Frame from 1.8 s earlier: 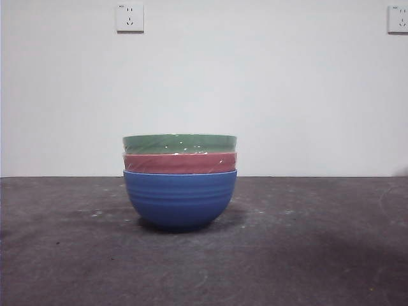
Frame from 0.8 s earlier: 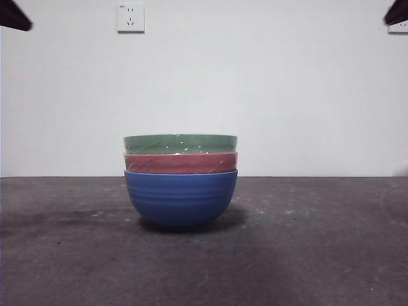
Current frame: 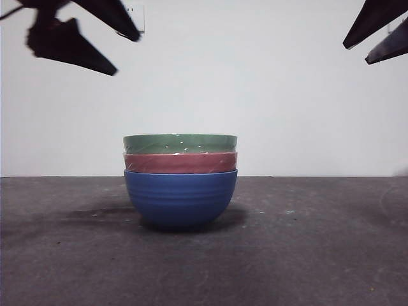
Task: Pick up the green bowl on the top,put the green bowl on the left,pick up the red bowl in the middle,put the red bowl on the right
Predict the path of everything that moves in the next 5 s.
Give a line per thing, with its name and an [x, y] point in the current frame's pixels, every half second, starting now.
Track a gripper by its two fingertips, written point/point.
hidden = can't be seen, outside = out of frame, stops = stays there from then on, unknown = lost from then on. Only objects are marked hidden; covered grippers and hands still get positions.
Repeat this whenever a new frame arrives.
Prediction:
green bowl: [180, 163] [180, 163] [178, 160] [152, 124] [78, 74] [51, 178] [54, 207] [54, 208] stops
red bowl: [180, 181] [180, 181] [178, 180] [172, 179] [178, 181] [178, 181] [178, 181] [179, 181] [179, 181] [183, 180] [194, 141]
left gripper: [137, 38]/[114, 73] [165, 99]/[146, 114] [188, 144]/[173, 143] [175, 102]/[165, 100] [108, 47]/[101, 49] [85, 159]/[77, 156] [102, 140]/[79, 143] [47, 44]/[27, 54] [8, 8]/[0, 20] [5, 8]/[0, 20] [11, 5]/[0, 17]
right gripper: [346, 47]/[367, 62] [346, 47]/[367, 62] [346, 47]/[367, 62] [346, 47]/[367, 62] [346, 47]/[366, 61] [346, 47]/[366, 61] [308, 18]/[325, 35] [214, 41]/[233, 57] [159, 130]/[178, 134] [155, 161]/[166, 160] [167, 116]/[174, 116]

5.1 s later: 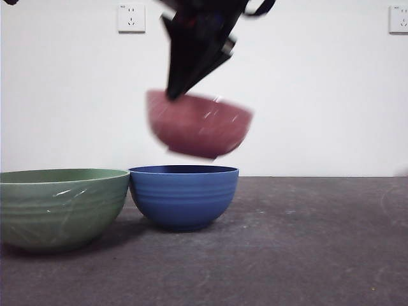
red bowl: [198, 125] [340, 102] [306, 187] [308, 195] [309, 200] stops
left gripper: [13, 3]/[0, 15] [17, 0]/[0, 11] outside outside [22, 32]/[7, 38] outside outside outside outside outside outside
right gripper: [171, 98]/[178, 98] [302, 77]/[307, 76] [268, 140]/[275, 139] [292, 52]/[305, 52] [306, 0]/[323, 1] outside outside outside outside outside outside

